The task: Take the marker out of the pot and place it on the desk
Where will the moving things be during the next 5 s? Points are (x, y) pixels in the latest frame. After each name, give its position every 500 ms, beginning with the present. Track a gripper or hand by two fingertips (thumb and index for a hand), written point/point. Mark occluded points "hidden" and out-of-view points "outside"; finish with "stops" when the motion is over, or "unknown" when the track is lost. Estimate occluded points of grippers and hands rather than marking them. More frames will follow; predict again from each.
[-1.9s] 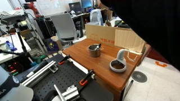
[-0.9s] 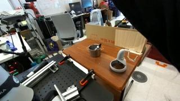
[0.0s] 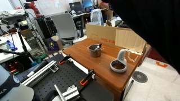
human hand: outside outside outside outside outside outside (118, 46)/(115, 45) (123, 56)/(122, 51) outside outside outside

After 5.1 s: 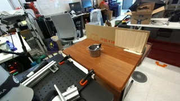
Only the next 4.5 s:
gripper: outside outside outside outside (46, 6)/(42, 4) (66, 20)/(63, 15) (86, 28)/(83, 23) (97, 34)/(94, 29) (99, 41)/(95, 37) (101, 45)/(98, 41)

